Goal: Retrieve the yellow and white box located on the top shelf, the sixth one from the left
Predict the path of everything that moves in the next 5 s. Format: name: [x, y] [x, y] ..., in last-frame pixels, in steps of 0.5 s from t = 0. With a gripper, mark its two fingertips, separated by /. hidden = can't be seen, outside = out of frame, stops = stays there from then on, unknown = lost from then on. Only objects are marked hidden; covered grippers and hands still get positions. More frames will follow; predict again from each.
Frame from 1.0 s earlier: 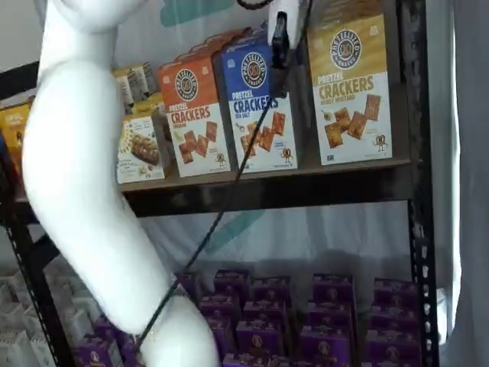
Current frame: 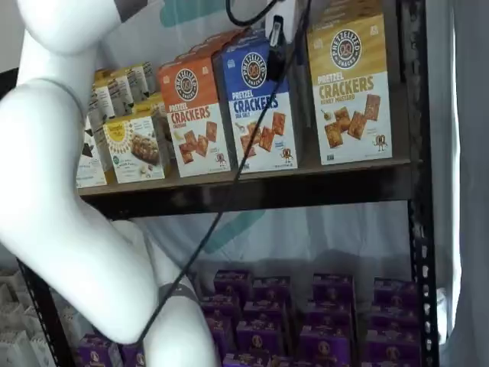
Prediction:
gripper: [276, 76]/[289, 36] [297, 54]/[305, 6] [309, 50]/[313, 9] [318, 50]/[322, 14] [328, 56]/[330, 22] [334, 59]/[336, 32] [333, 61]/[335, 39] [333, 62]/[335, 42] [333, 60]/[335, 44] [334, 58]/[336, 43] [334, 54]/[336, 39]

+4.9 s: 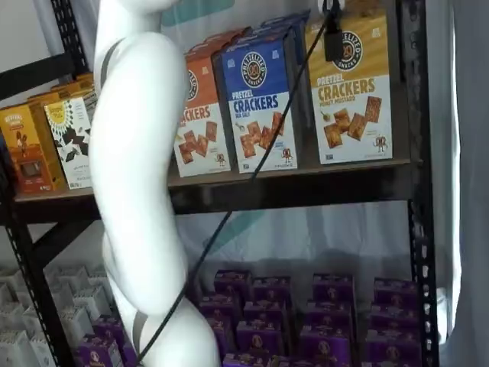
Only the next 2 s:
yellow and white pretzel cracker box: [350, 90] [345, 86] [323, 93] [298, 107] [272, 122]
gripper: [334, 55]/[336, 40] [328, 50]/[330, 36] [305, 54]/[309, 41] [275, 68]/[282, 55] [253, 83]/[262, 69]

